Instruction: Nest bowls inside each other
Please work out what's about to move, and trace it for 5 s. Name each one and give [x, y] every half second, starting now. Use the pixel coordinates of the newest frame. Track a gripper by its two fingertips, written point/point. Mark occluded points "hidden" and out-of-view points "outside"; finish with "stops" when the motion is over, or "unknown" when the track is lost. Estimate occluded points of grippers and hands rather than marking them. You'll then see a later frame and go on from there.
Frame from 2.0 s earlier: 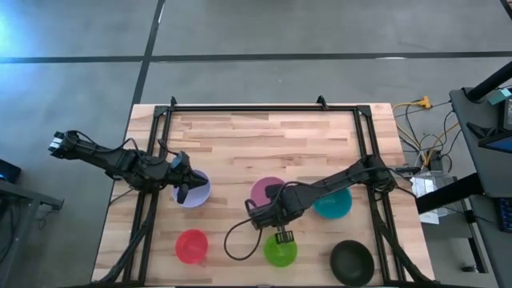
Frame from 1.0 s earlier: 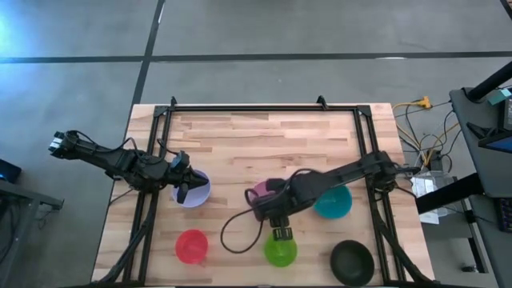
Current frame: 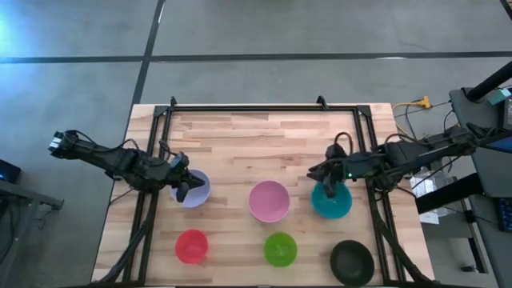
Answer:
lavender bowl: [190, 188] [190, 188] [190, 188] [190, 188] [191, 188] [196, 190] [217, 173] [251, 167] [265, 187] [272, 194] [272, 196]
robot's left gripper: [204, 182]/[204, 183] [173, 169]/[173, 170] [170, 180]/[170, 180] [173, 172]/[176, 174] [175, 172]/[181, 176] [183, 179]/[186, 180] [205, 168]/[205, 169] [252, 158]/[252, 158] [265, 181]/[265, 181] [262, 184]/[262, 184] [261, 185]/[261, 185]
robot's right gripper: [307, 175]/[308, 171] [309, 176]/[310, 172] [309, 176]/[310, 173] [310, 177]/[311, 173] [310, 177]/[310, 174] [310, 176]/[310, 174] [310, 177]/[310, 174] [309, 178]/[310, 175] [315, 192]/[315, 189] [321, 195]/[321, 193] [324, 197]/[324, 194]

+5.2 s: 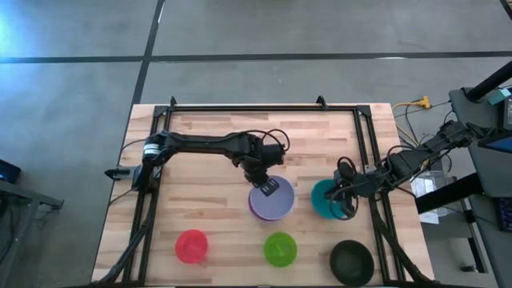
robot's left gripper: [260, 186]/[260, 186] [256, 189]/[256, 189] [255, 187]/[259, 192] [256, 184]/[263, 191] [256, 182]/[262, 190] [253, 176]/[260, 184] [253, 172]/[259, 179] [256, 175]/[256, 175] stops

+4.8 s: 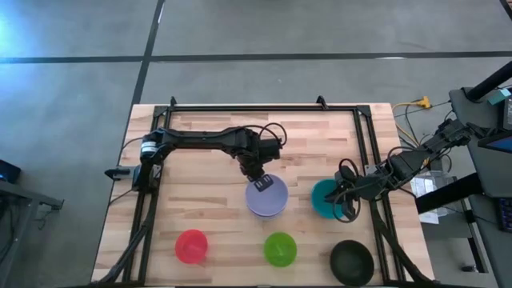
robot's left gripper: [255, 178]/[255, 178] [255, 178]/[255, 178] [255, 178]/[255, 178] [254, 177]/[257, 181] [253, 173]/[258, 179] [261, 170]/[266, 176] [263, 174]/[264, 175] [260, 173]/[260, 173] [231, 169]/[231, 169] [230, 178]/[230, 178] [230, 175]/[230, 175]
robot's right gripper: [324, 201]/[324, 198] [324, 200]/[324, 198] [324, 200]/[324, 198] [324, 200]/[324, 198] [324, 200]/[324, 198] [324, 200]/[324, 198] [324, 201]/[325, 198] [324, 201]/[324, 198] [339, 190]/[340, 188] [338, 189]/[343, 187] [318, 141]/[321, 139]

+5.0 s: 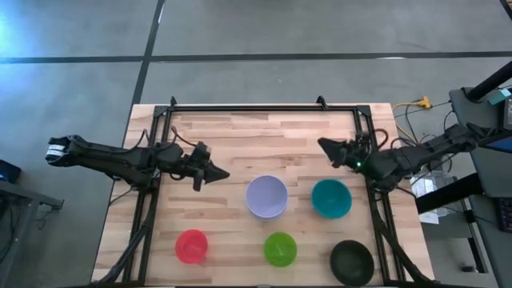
teal bowl: [331, 198] [331, 198] [331, 198] [331, 198] [331, 198] [331, 198] [328, 202] [324, 198] [318, 190] [299, 170] [275, 177]
robot's left gripper: [230, 175]/[230, 175] [230, 187]/[230, 187] [233, 189]/[233, 189] [235, 190]/[235, 190] [235, 191]/[235, 191] [235, 192]/[235, 192] [234, 193]/[234, 193] [233, 195]/[233, 195] [233, 195]/[233, 195] [233, 195]/[233, 195] [225, 192]/[225, 192]
robot's right gripper: [318, 141]/[321, 139] [329, 131]/[333, 130] [347, 168]/[352, 165] [343, 177]/[348, 172] [342, 184]/[347, 179] [341, 188]/[346, 183] [336, 189]/[338, 188] [335, 191]/[335, 190] [336, 179]/[336, 179] [319, 162]/[320, 162] [282, 169]/[282, 169]

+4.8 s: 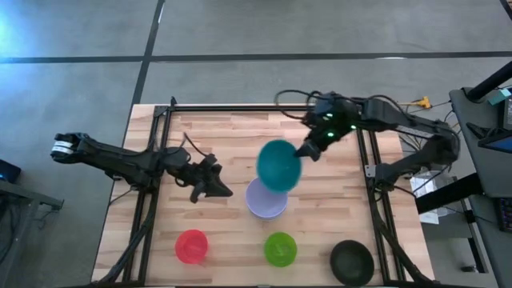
teal bowl: [278, 166] [270, 194] [266, 194] [266, 196] [268, 199] stops
robot's left gripper: [232, 195]/[232, 195] [217, 194]/[217, 194] [215, 200]/[215, 200] [216, 201]/[216, 201] [216, 201]/[216, 201] [217, 200]/[217, 200] [217, 198]/[217, 198] [219, 195]/[219, 195] [220, 193]/[220, 193] [221, 193]/[221, 193] [227, 197]/[227, 197]
robot's right gripper: [295, 156]/[295, 155] [282, 178]/[282, 177] [273, 177]/[273, 176] [274, 177]/[274, 177] [279, 182]/[279, 181] [279, 183]/[280, 179] [279, 181]/[282, 172] [294, 181]/[295, 171] [313, 200]/[313, 190] [331, 229]/[329, 221] [337, 241]/[333, 232]

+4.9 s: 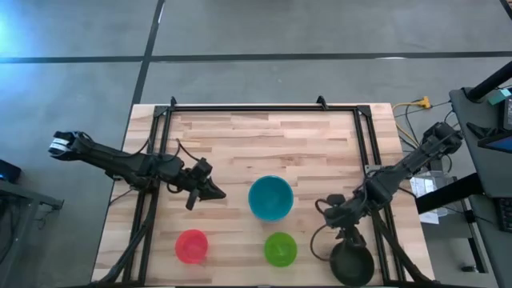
black bowl: [352, 262] [355, 263] [357, 263] [335, 238] [288, 195] [268, 181] [269, 195] [269, 192] [272, 193] [273, 198] [272, 200]
robot's right gripper: [336, 239]/[332, 230] [346, 250]/[341, 241] [343, 246]/[342, 244] [333, 228]/[333, 228] [287, 166]/[287, 166] [268, 176]/[268, 176] [275, 180]/[275, 180] [278, 175]/[278, 175] [278, 176]/[278, 176] [280, 183]/[280, 182] [274, 187]/[276, 182]

